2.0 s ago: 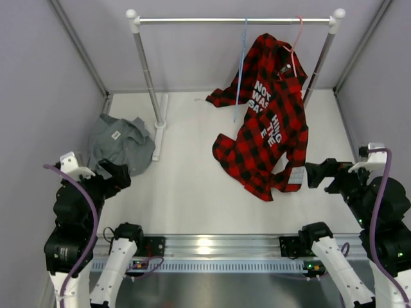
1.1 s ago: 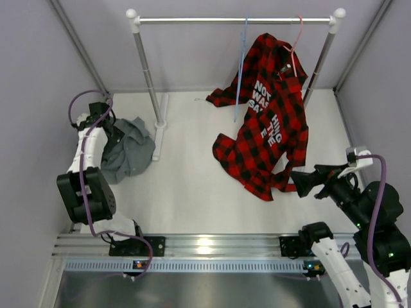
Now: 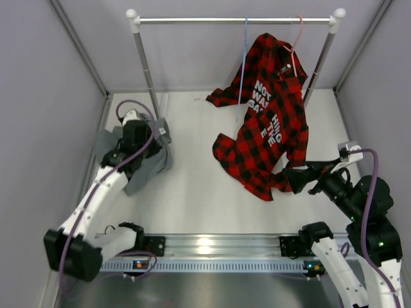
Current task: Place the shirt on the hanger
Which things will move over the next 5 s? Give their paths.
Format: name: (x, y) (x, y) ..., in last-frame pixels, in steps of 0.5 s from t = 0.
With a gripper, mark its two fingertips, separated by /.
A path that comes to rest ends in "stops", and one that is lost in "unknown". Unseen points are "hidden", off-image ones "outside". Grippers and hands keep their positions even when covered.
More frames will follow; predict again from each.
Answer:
grey shirt: (135, 152) (173, 181) (173, 182) (174, 182) (174, 182) (171, 182) (172, 183) (172, 186) (174, 132) (181, 176) (176, 176)
robot's left gripper: (157, 144)/(157, 144) (172, 176)/(192, 178) (170, 180)/(188, 180) (191, 164)/(192, 164) (189, 168)/(189, 168) (181, 174)/(181, 174) (182, 184)/(182, 184) (166, 173)/(166, 173) (135, 82)/(135, 82) (162, 160)/(162, 160) (132, 159)/(133, 159)
robot's right gripper: (283, 168)/(304, 161) (274, 167)/(293, 159) (262, 168)/(278, 162) (260, 154)/(275, 149) (238, 103)/(259, 102) (217, 163)/(234, 147) (199, 175)/(207, 154) (204, 173)/(204, 173) (221, 103)/(221, 103) (229, 180)/(229, 180) (194, 223)/(209, 207)

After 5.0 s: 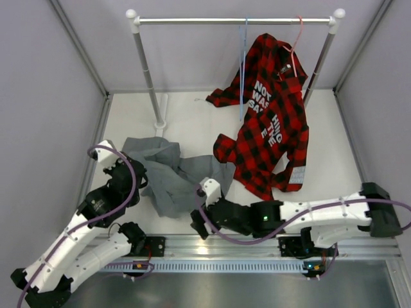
grey shirt: (177, 176) (175, 178) (175, 178) (177, 175) (167, 176) (164, 181) (164, 182) (164, 182) (168, 180) (185, 175) (195, 182)
robot's left gripper: (132, 158)/(133, 158) (135, 160)/(135, 160) (138, 158)/(138, 158) (136, 149)/(136, 149) (119, 139)/(120, 139) (114, 145)/(114, 145) (116, 149)/(116, 149) (118, 150)/(118, 149) (121, 149)/(122, 149) (139, 123)/(140, 122) (162, 132)/(162, 132)
robot's right gripper: (191, 224)/(206, 208) (214, 204)/(225, 182) (203, 208)/(208, 188) (213, 189)/(213, 189) (193, 195)/(193, 195) (213, 209)/(228, 194) (208, 202)/(214, 180) (192, 201)/(194, 180) (203, 187)/(204, 187) (253, 187)/(253, 187) (255, 190)/(277, 183)

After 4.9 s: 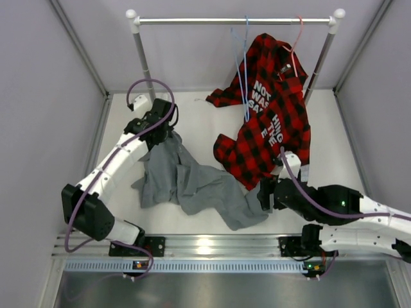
grey shirt: (194, 182) (199, 183) (202, 184) (205, 179) (207, 183) stops
robot's left gripper: (161, 131)/(161, 131) (165, 136)/(165, 135) (164, 139)/(164, 139) (200, 161)/(202, 161) (198, 156)/(209, 159) (197, 157)/(207, 160) (199, 162)/(199, 162) (189, 156)/(189, 156) (187, 163)/(187, 163) (184, 164)/(184, 164) (183, 165)/(183, 165)
robot's right gripper: (258, 195)/(278, 189) (204, 168)/(218, 159) (195, 159)/(195, 159) (236, 145)/(236, 145) (240, 163)/(240, 163) (241, 162)/(241, 162) (242, 157)/(242, 157) (236, 136)/(255, 127) (248, 96)/(259, 92) (247, 97)/(251, 95) (249, 95)/(249, 95)

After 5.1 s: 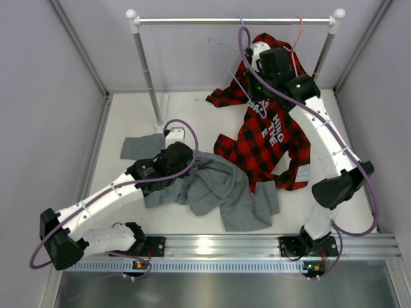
grey shirt: (205, 184) (205, 183) (205, 183) (205, 181) (205, 181) (205, 180) (205, 180) (205, 177) (203, 166) (202, 169) (202, 172)
blue wire hanger: (239, 67) (249, 67) (248, 113) (244, 151) (236, 154) (228, 157) (216, 154) (208, 151) (208, 139) (207, 143) (210, 147)
robot's left gripper: (183, 165)/(183, 165) (181, 164)/(181, 164) (175, 152)/(175, 152) (183, 147)/(183, 147) (186, 147)/(186, 147) (195, 141)/(195, 141) (210, 151)/(210, 151) (204, 146)/(204, 146) (197, 144)/(197, 144) (206, 145)/(223, 160) (187, 101)/(209, 125)
robot's right gripper: (249, 93)/(249, 93) (251, 80)/(251, 80) (259, 108)/(259, 108) (256, 173)/(256, 173) (248, 178)/(248, 178) (239, 179)/(239, 179) (223, 178)/(223, 178) (214, 171)/(214, 171) (215, 160)/(215, 160) (212, 162)/(212, 162) (214, 165)/(214, 165)

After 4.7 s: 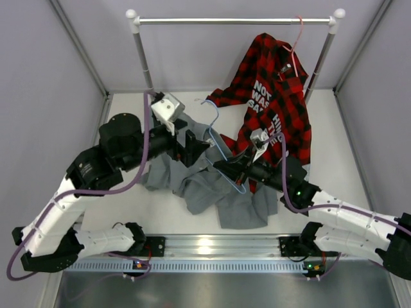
grey shirt: (203, 171) (201, 173) (201, 172) (201, 174) (200, 177) (198, 178) (197, 176) (195, 173) stops
blue wire hanger: (209, 145) (211, 149) (213, 151) (212, 155) (211, 157) (210, 157) (202, 149) (195, 139) (194, 136) stops
robot's left gripper: (188, 124)/(209, 144) (190, 97)/(204, 123) (199, 114)/(203, 143) (196, 118)/(199, 146) (205, 137)/(204, 142) (207, 141)/(206, 144) (202, 132)/(202, 133) (186, 130)/(187, 131) (186, 125)/(187, 126) stops
robot's right gripper: (214, 163)/(214, 163) (217, 166)/(217, 166) (222, 166)/(222, 166) (221, 171)/(221, 171) (220, 174)/(220, 174) (220, 172)/(220, 172) (230, 170)/(241, 153) (232, 178)/(240, 178) (222, 183)/(227, 183) (222, 182)/(226, 183) (223, 180)/(228, 180)

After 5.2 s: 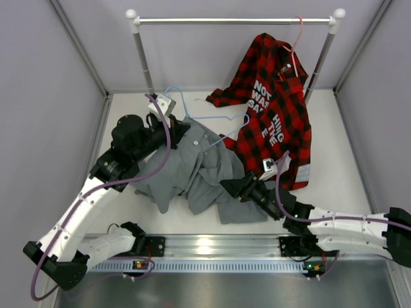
grey shirt: (196, 172) (198, 172) (200, 172) (200, 170) (202, 167) (207, 171) (211, 183) (214, 189) (218, 183) (234, 178) (239, 174)
blue wire hanger: (196, 135) (192, 142) (188, 150) (189, 146) (195, 139) (208, 147) (221, 167) (230, 174) (246, 164) (256, 152) (262, 142)
robot's left gripper: (188, 124)/(189, 124) (187, 127)/(188, 127) (179, 142)/(179, 143) (175, 140)/(176, 140) (192, 126)/(193, 126) (203, 135)/(204, 136) (224, 162)/(224, 163) (228, 171)/(228, 172) (171, 127)/(193, 143) (162, 153)/(183, 161) (145, 154)/(167, 157)
robot's right gripper: (221, 181)/(225, 181) (228, 162)/(228, 162) (248, 132)/(248, 132) (233, 135)/(233, 135) (211, 156)/(211, 156) (245, 175)/(259, 162) (235, 168)/(244, 144) (222, 159)/(222, 158) (238, 141)/(238, 141) (246, 123)/(246, 123) (247, 115)/(248, 115)

